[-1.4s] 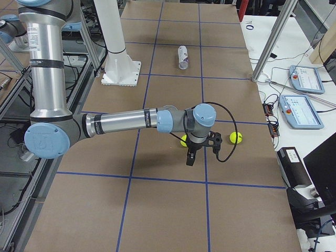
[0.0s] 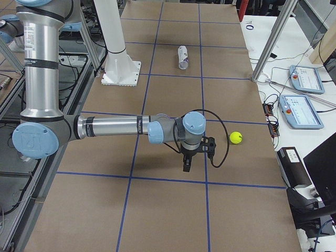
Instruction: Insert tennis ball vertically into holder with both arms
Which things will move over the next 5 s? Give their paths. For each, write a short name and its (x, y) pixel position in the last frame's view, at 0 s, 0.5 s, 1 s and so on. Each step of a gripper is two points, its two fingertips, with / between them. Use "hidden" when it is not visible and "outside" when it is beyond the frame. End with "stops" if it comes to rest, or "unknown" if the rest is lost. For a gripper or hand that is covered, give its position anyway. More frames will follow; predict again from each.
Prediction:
robot's left gripper: outside/(190, 2) (196, 2)/(192, 5) (201, 9)/(196, 12) (202, 18)/(194, 20) (200, 28)/(191, 29) (197, 39)/(186, 41) (194, 50)/(183, 50) (193, 56)/(182, 57) (192, 59)/(181, 60) (189, 62)/(178, 63) (189, 63)/(178, 64)

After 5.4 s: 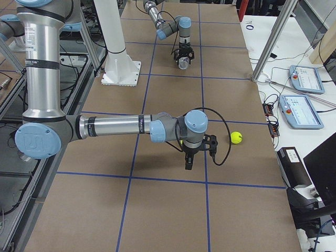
robot's left gripper: (189, 64)/(178, 65) (189, 65)/(178, 66) (189, 65)/(179, 66) (189, 65)/(179, 66) (189, 65)/(180, 66) (191, 61)/(181, 62) (193, 58)/(183, 59) (196, 56)/(186, 57) (198, 48)/(188, 49) (196, 48)/(186, 48) (194, 49)/(185, 49)

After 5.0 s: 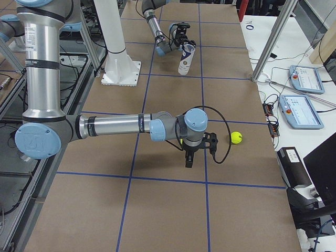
white tennis ball can: (186, 59) (186, 60) (186, 61) (186, 63) (186, 64) (185, 65) stops

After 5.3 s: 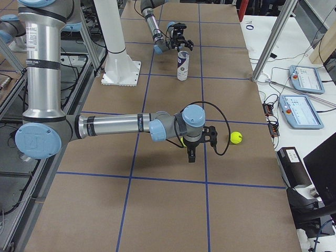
yellow tennis ball: (186, 141) (186, 141) (186, 141) (186, 141) (186, 141) (186, 141) (186, 141) (186, 141) (186, 141) (188, 132) (192, 118)
robot's right gripper: (190, 143)/(191, 159) (190, 143)/(191, 160) (189, 141)/(191, 158) (189, 141)/(191, 157) (189, 141)/(191, 157) (188, 141)/(190, 157) (189, 137)/(191, 152) (188, 131)/(190, 145) (185, 133)/(187, 146) (186, 134)/(187, 144) (188, 126)/(189, 135)

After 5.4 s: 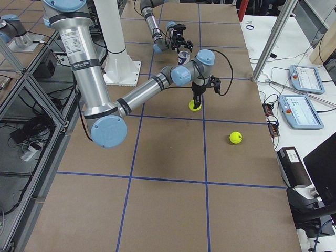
yellow tennis ball: (195, 106) (196, 77) (194, 60) (192, 54) (190, 49) hidden hidden hidden hidden hidden hidden
robot's right gripper: (194, 101)/(195, 109) (198, 73)/(197, 80) (194, 50)/(191, 57) (191, 42)/(188, 49) (190, 42)/(188, 49) (189, 43)/(186, 49) (189, 42)/(186, 50) (189, 41)/(185, 51) (190, 42)/(186, 53) (197, 54)/(193, 65) (201, 65)/(198, 76)

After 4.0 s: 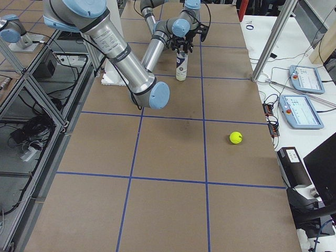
yellow tennis ball: (236, 138) (236, 138) (236, 138) (236, 138) (236, 138) (236, 138) (236, 138) (236, 138) (236, 135) (237, 128) (237, 120)
robot's right gripper: (191, 43)/(186, 53) (198, 55)/(194, 66) (201, 67)/(199, 78) (214, 94)/(214, 106) (228, 121)/(229, 133) (234, 129)/(235, 141) (234, 131)/(234, 143) (234, 131)/(235, 143) (234, 133)/(235, 142) (235, 129)/(236, 137) (235, 116)/(236, 124)

